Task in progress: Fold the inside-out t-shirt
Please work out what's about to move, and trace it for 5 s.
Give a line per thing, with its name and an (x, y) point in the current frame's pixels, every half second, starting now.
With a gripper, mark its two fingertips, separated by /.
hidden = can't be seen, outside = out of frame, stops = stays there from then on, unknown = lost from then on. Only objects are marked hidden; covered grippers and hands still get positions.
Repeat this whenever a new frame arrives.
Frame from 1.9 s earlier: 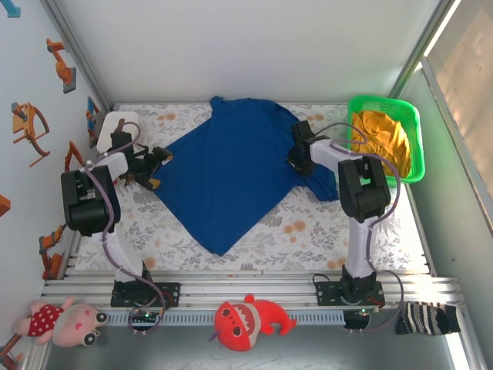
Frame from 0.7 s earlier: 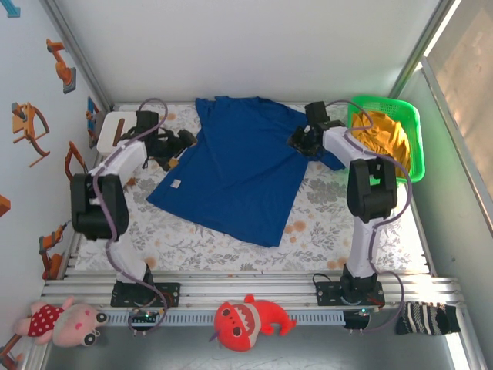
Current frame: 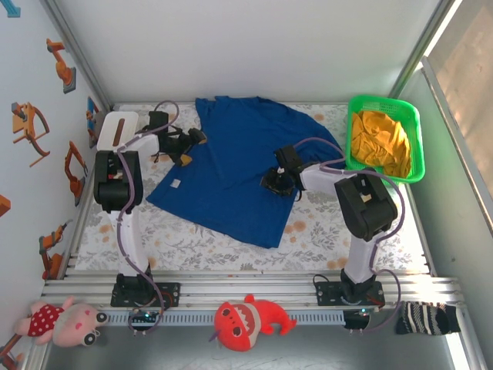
robot's left gripper: (191, 159)/(205, 144) (170, 175)/(182, 157) (162, 184)/(177, 166) (169, 175)/(190, 163) (175, 192)/(198, 182) (178, 194)/(200, 184) (179, 194)/(201, 185) stops
robot's right gripper: (264, 185)/(270, 189) (262, 182)/(268, 185) (288, 183)/(295, 186) (288, 213)/(297, 214) (299, 237)/(309, 239) (298, 237)/(311, 245) (291, 234)/(301, 242) (296, 237)/(298, 239) (297, 236)/(302, 240) (297, 232)/(301, 236) (296, 231)/(302, 236)

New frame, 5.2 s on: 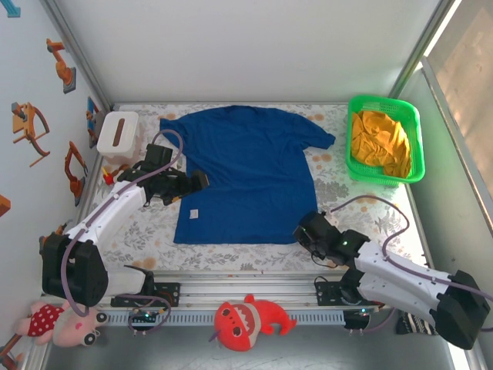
robot's left gripper: (182, 194)/(204, 185) (183, 195)/(206, 186) (184, 195)/(206, 187) (184, 196)/(207, 187) (207, 200)/(230, 201) (238, 224)/(256, 238) (250, 228)/(256, 234) (250, 229)/(260, 238) (258, 233)/(258, 233) (253, 232)/(260, 238) (257, 233)/(257, 233)
robot's right gripper: (299, 234)/(307, 241) (301, 238)/(308, 244) (301, 233)/(304, 236) (303, 234)/(303, 234) (302, 227)/(302, 227) (305, 233)/(305, 233) stops

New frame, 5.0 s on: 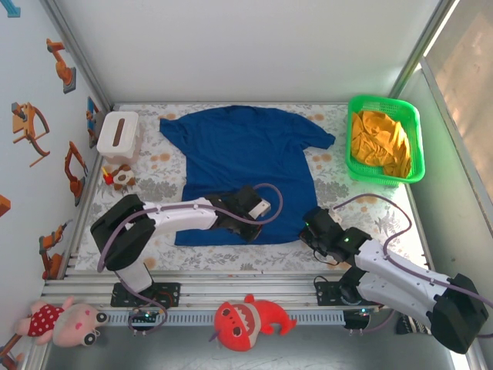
blue t-shirt: (246, 172) (246, 173) (246, 172) (246, 171) (246, 170) (246, 169) (246, 168) (249, 166) (252, 164) (253, 163) (255, 168)
robot's left gripper: (257, 233)/(257, 233) (258, 226)/(258, 226) (255, 214)/(255, 214) (250, 213)/(250, 213) (241, 212)/(250, 219) (238, 214)/(255, 231) (246, 219)/(263, 238) (245, 208)/(245, 208) (249, 188)/(249, 188) (244, 190)/(244, 190) (250, 187)/(250, 187)
robot's right gripper: (306, 234)/(306, 234) (295, 224)/(305, 232) (273, 211)/(286, 225) (258, 207)/(268, 222) (255, 206)/(255, 206) (262, 201)/(262, 201) (263, 202)/(263, 202) (265, 199)/(269, 204) (258, 218)/(258, 218) (241, 214)/(241, 214) (245, 199)/(245, 199)

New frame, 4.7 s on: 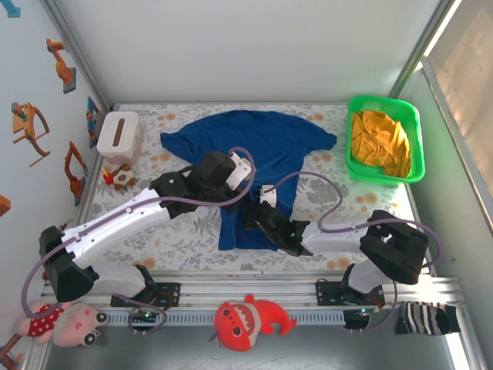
blue t-shirt: (253, 163) (255, 172) (258, 177) (258, 185) (260, 188) (263, 186) (267, 181) (270, 179) (265, 169) (249, 159) (249, 162)
robot's left gripper: (243, 191)/(243, 191) (255, 183)/(255, 183) (265, 181)/(265, 181) (322, 189)/(322, 189) (332, 182)/(332, 182) (347, 175)/(347, 175) (324, 158)/(324, 158) (321, 160)/(321, 160) (274, 133)/(274, 133) (178, 133)/(178, 133) (175, 155)/(187, 144)
robot's right gripper: (248, 206)/(248, 206) (241, 187)/(241, 187) (239, 183)/(239, 183) (248, 165)/(248, 165) (244, 164)/(250, 170) (247, 157)/(257, 169) (255, 140)/(268, 154) (260, 165)/(277, 181) (265, 172)/(265, 172) (257, 155)/(257, 155) (255, 142)/(255, 142)

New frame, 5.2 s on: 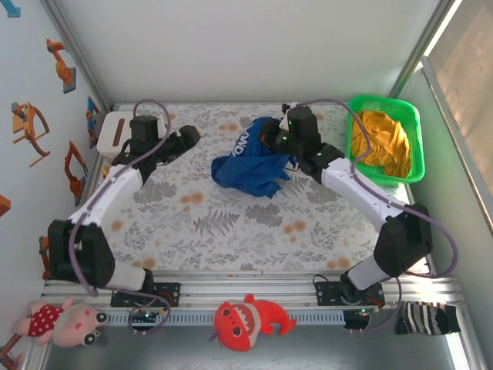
blue t-shirt: (254, 162) (258, 159) (253, 148) (262, 165) (255, 169) (243, 169) (235, 170) (240, 174) (245, 179) stops
robot's left gripper: (183, 146)/(198, 136) (237, 167)/(255, 166) (210, 181)/(229, 180) (234, 160)/(254, 166) (249, 155)/(259, 157) (217, 104)/(217, 104) (202, 147)/(202, 147) (201, 168)/(207, 163) (209, 158)/(224, 155) (230, 167)/(247, 169) (239, 165)/(239, 165)
robot's right gripper: (253, 130)/(253, 130) (252, 126)/(252, 126) (263, 114)/(263, 114) (265, 133)/(265, 133) (261, 138)/(261, 138) (270, 124)/(270, 124) (297, 163)/(297, 163) (290, 182)/(290, 182) (284, 212)/(284, 212) stops

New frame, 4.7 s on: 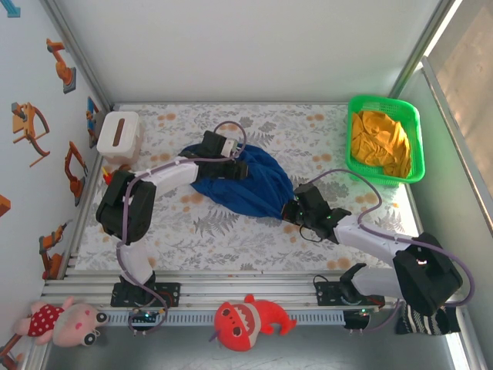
blue t-shirt: (243, 178) (240, 178) (239, 177) (246, 175) (251, 177) (252, 180) (251, 180) (250, 180) (247, 166) (252, 172) (257, 181)
robot's left gripper: (230, 170)/(244, 172) (242, 151)/(242, 151) (246, 140)/(246, 140) (236, 137)/(247, 136) (215, 180)/(231, 179) (227, 189)/(236, 190) (233, 179)/(233, 179) (230, 174)/(230, 174) (208, 111)/(211, 112) (216, 176)/(233, 178) (234, 181)/(256, 190)
robot's right gripper: (285, 210)/(285, 210) (280, 200)/(285, 202) (257, 158)/(273, 159) (267, 146)/(268, 146) (288, 156)/(289, 156) (290, 161)/(302, 164) (259, 195)/(271, 194) (256, 176)/(256, 176) (276, 119)/(276, 119) (269, 147)/(269, 147) (269, 148)/(269, 148)

